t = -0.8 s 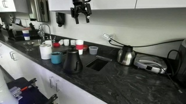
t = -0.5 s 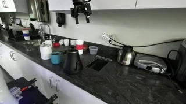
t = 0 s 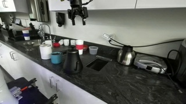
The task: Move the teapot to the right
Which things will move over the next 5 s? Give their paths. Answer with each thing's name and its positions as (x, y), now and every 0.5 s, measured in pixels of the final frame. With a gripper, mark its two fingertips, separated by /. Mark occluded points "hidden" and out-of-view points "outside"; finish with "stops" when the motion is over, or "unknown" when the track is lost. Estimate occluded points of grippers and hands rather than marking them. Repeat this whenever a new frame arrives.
gripper: (84, 25)/(74, 25) (79, 29)/(68, 29) (77, 32)/(67, 31) (72, 39)/(61, 38) (69, 44)/(57, 43) (76, 46)/(65, 46) (79, 49)/(68, 49) (79, 53)/(68, 52) (76, 54)/(71, 54) (75, 55)/(72, 55) (78, 54)/(75, 54)

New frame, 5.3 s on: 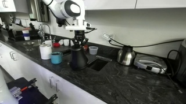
black gooseneck teapot: (78, 57) (81, 54) (82, 50) (86, 55) (90, 59) (96, 60) (97, 62) (108, 66) (115, 70) (116, 72) (116, 72)
gripper: (82, 50)/(79, 50) (86, 49)/(83, 48) (89, 43)/(86, 43) (88, 45)/(86, 44) (100, 54)/(99, 53) (105, 55)/(104, 54) (105, 60)/(105, 58) (119, 64)/(119, 62) (122, 70)/(123, 68) (126, 67)/(128, 63) (125, 60)/(128, 54)

